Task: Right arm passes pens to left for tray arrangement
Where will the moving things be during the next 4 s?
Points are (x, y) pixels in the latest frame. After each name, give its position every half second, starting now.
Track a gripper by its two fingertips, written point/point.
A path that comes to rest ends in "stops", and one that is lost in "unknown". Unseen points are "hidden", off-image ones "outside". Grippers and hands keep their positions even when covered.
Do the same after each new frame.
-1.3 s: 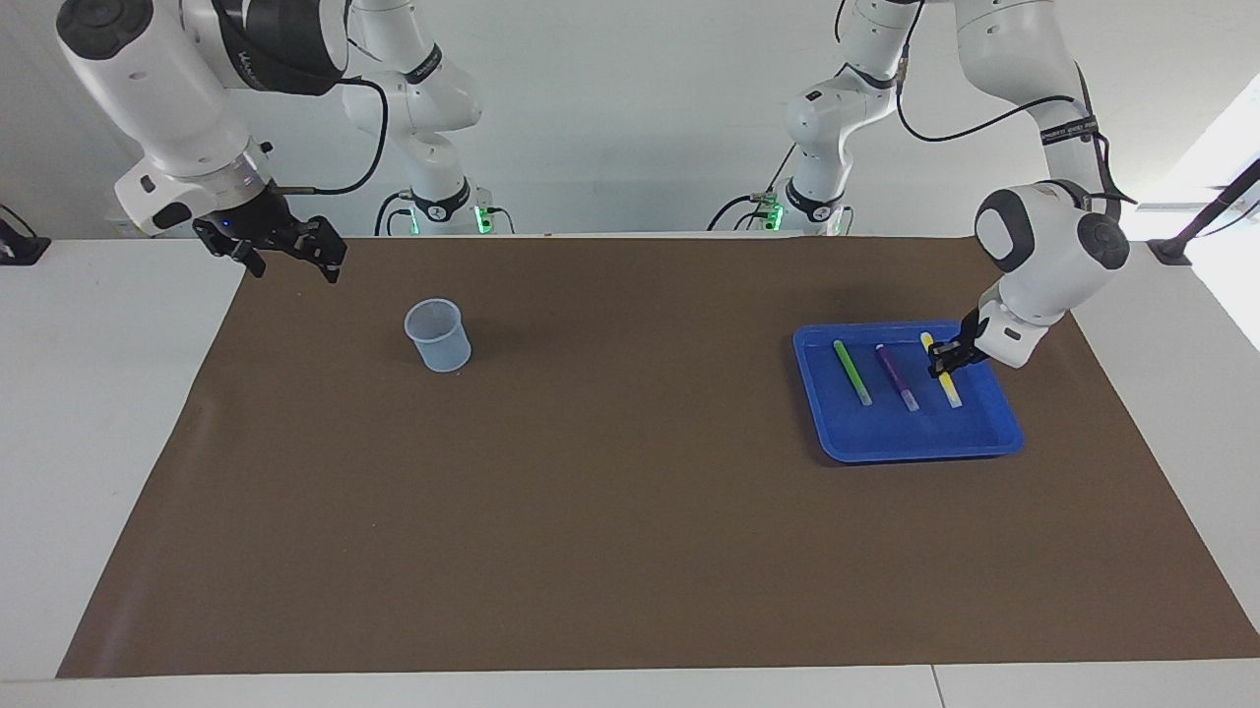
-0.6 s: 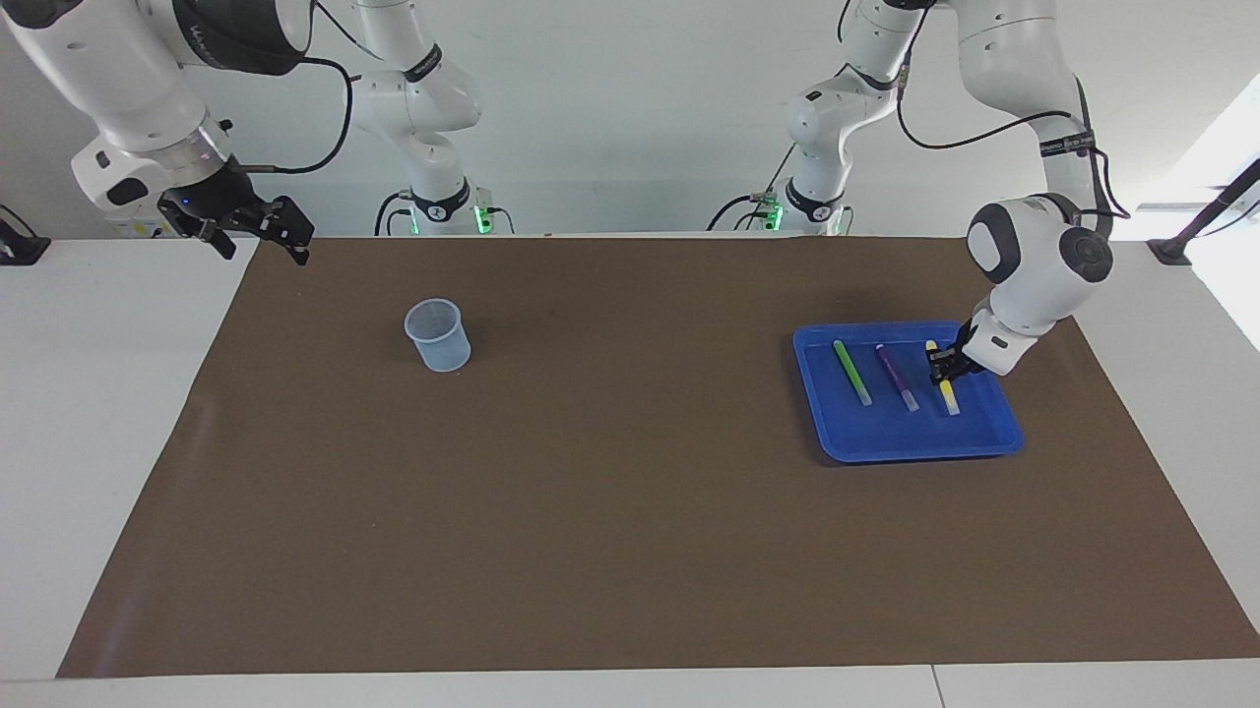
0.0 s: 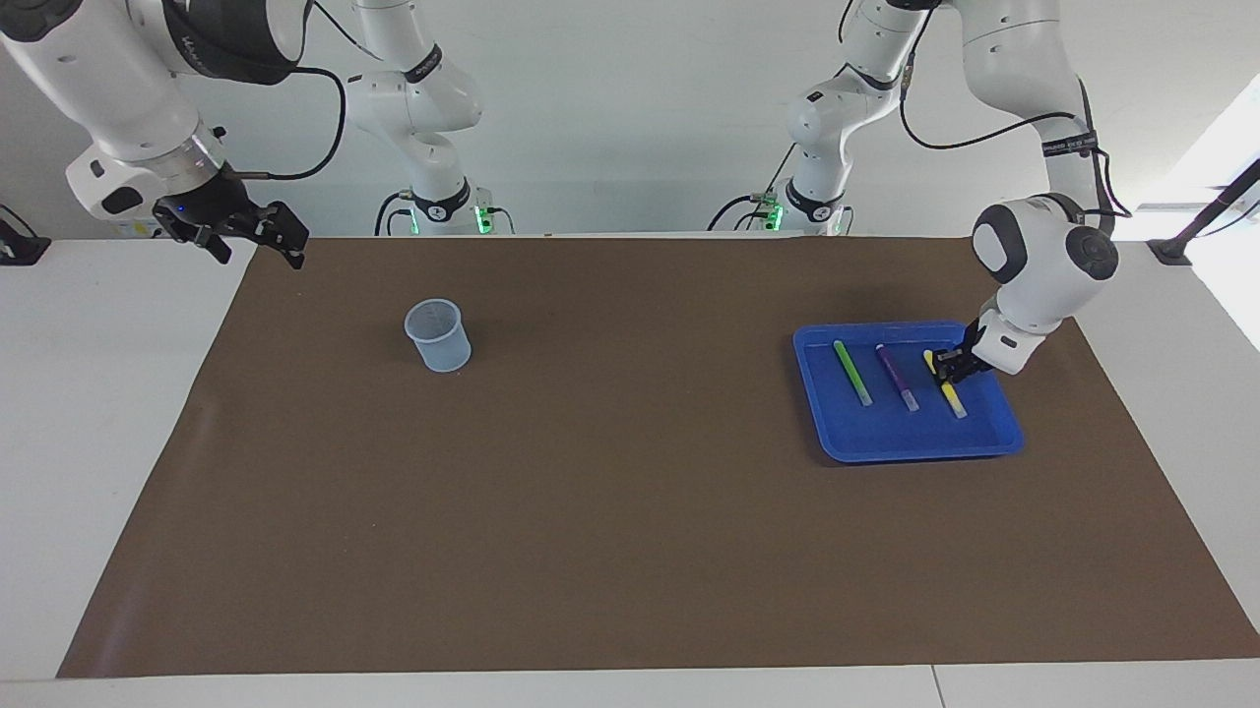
robot's left gripper: (943, 383)/(953, 381) (929, 383)/(974, 376) (939, 381)/(988, 375) (915, 357)/(971, 351) (903, 258)/(968, 253) (891, 266)/(953, 264) (895, 264)/(958, 262) stops

